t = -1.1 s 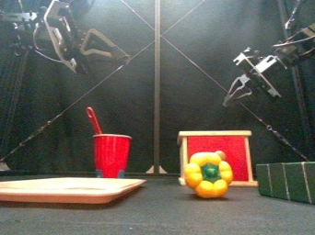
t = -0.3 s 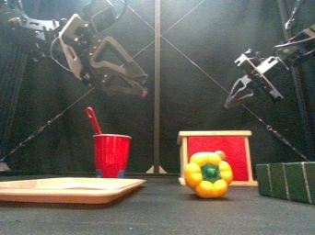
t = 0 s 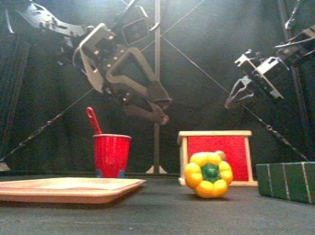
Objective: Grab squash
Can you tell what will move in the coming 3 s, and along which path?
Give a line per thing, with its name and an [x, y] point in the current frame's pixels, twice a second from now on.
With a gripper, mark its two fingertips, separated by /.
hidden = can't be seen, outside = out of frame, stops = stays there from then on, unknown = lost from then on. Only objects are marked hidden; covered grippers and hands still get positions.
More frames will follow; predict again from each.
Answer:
yellow bell pepper: [209, 175] [209, 175] [209, 175] [209, 175] [209, 175] [207, 174] [204, 159]
left gripper: [169, 104]/[166, 122] [199, 134]/[188, 153] [208, 157]/[193, 171] [215, 174]/[197, 182] [215, 180]/[196, 185] [214, 180]/[196, 183] [211, 165]/[193, 171]

